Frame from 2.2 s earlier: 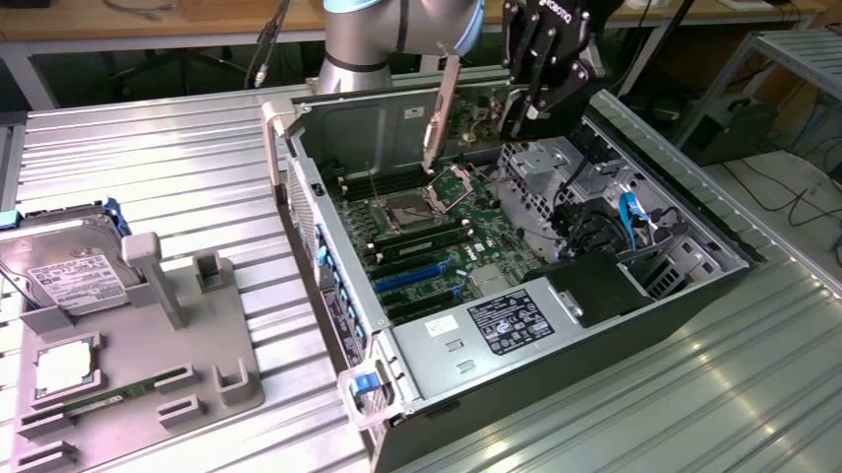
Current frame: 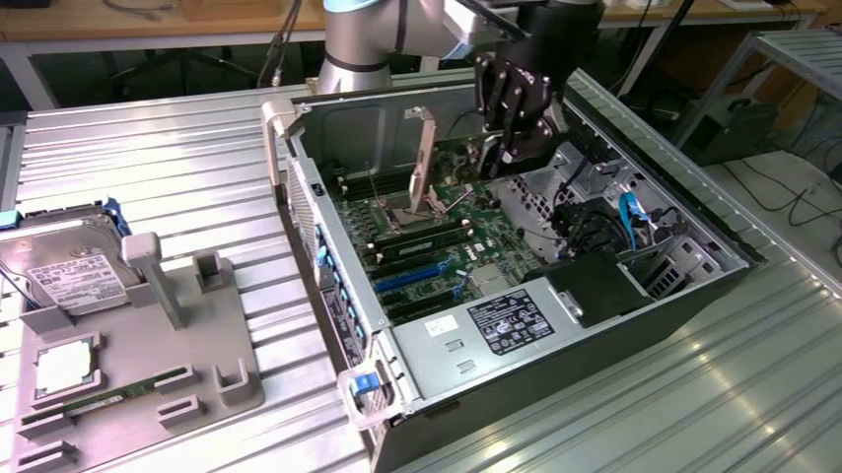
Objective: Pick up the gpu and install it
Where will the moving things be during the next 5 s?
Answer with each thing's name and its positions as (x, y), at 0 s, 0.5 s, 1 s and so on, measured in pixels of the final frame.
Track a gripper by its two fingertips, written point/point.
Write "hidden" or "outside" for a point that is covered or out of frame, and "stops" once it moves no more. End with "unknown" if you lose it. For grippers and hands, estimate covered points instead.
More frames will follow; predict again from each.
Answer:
green GPU card with metal bracket: (479, 159) (474, 166) (470, 171) (465, 178) (459, 185) (452, 192) (444, 200) (437, 207) (429, 214) (424, 220) (421, 226)
gripper: (489, 160)/(498, 172) (485, 167)/(494, 178) (481, 172)/(490, 184) (476, 178)/(484, 189) (470, 184)/(477, 195) (454, 191)/(462, 203) (443, 197)/(450, 208) (441, 202)/(448, 214) (439, 207)/(447, 219) (433, 215)/(441, 226) (430, 220)/(437, 231)

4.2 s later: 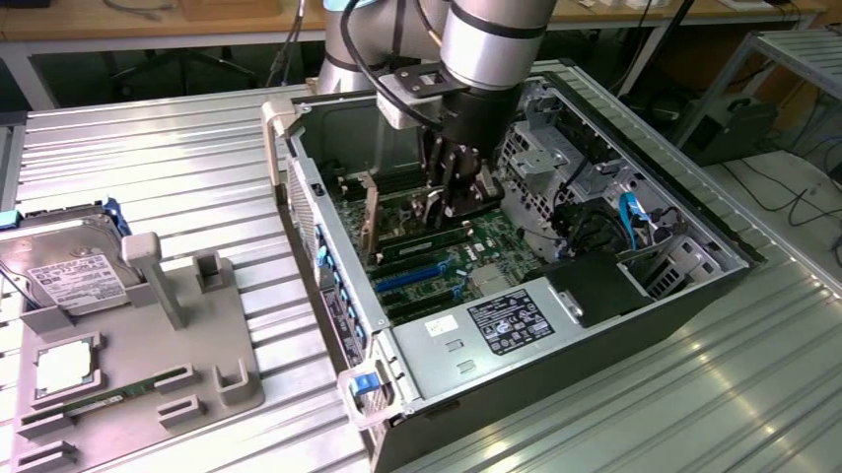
green GPU card with metal bracket: (426, 217) (423, 222) (420, 228) (417, 233) (419, 238) (419, 244) (417, 250) (416, 253) (415, 256) stops
gripper: (436, 211)/(443, 223) (431, 217)/(439, 228) (429, 222)/(437, 233) (428, 227)/(435, 239) (430, 233)/(436, 244) (427, 238)/(433, 249) (427, 243)/(433, 254) (424, 247)/(430, 259) (423, 250)/(429, 261) stops

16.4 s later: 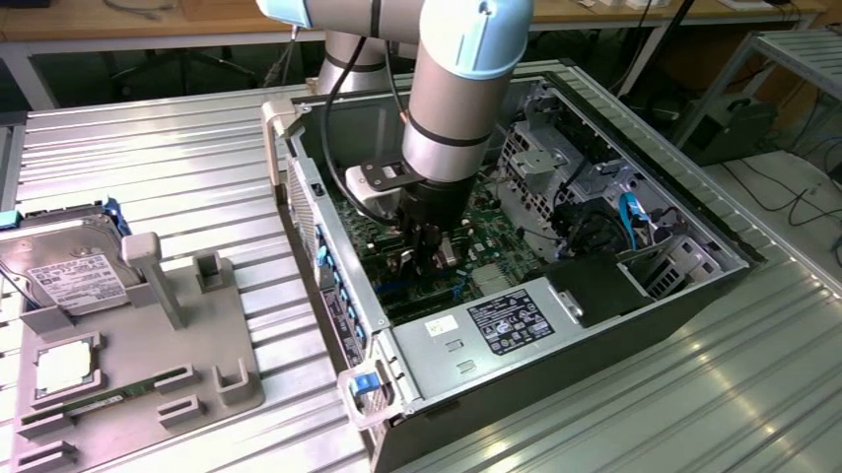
gripper: (411, 265)/(417, 277) (410, 266)/(416, 277) (407, 271)/(413, 282) (407, 270)/(413, 282) (407, 261)/(416, 277) (410, 250)/(419, 266) (413, 238)/(422, 254) (414, 233)/(423, 249) (418, 241)/(419, 242) stops

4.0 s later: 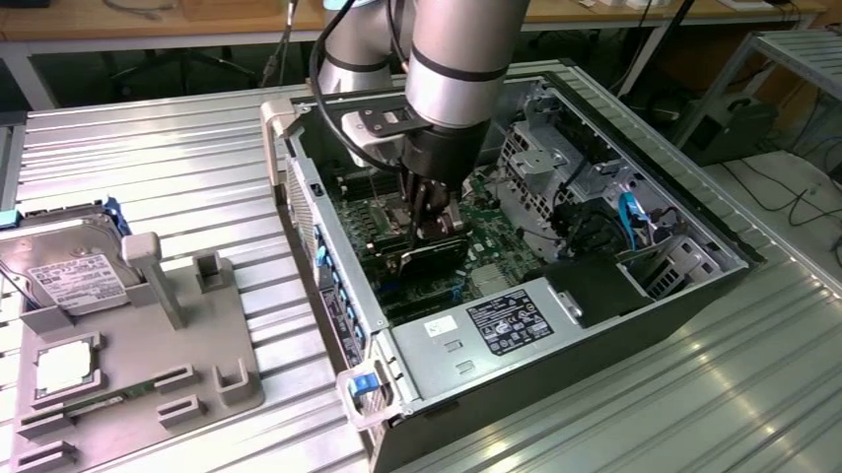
gripper: (418, 241)/(419, 242) (418, 241)/(418, 241) (418, 241)/(418, 241) (418, 241)/(418, 241) (418, 241)/(418, 241) (409, 243)/(409, 244) (399, 246)/(400, 247) (389, 249)/(390, 250) (377, 250)/(377, 251) (374, 251)/(374, 251) (372, 255)/(373, 256)

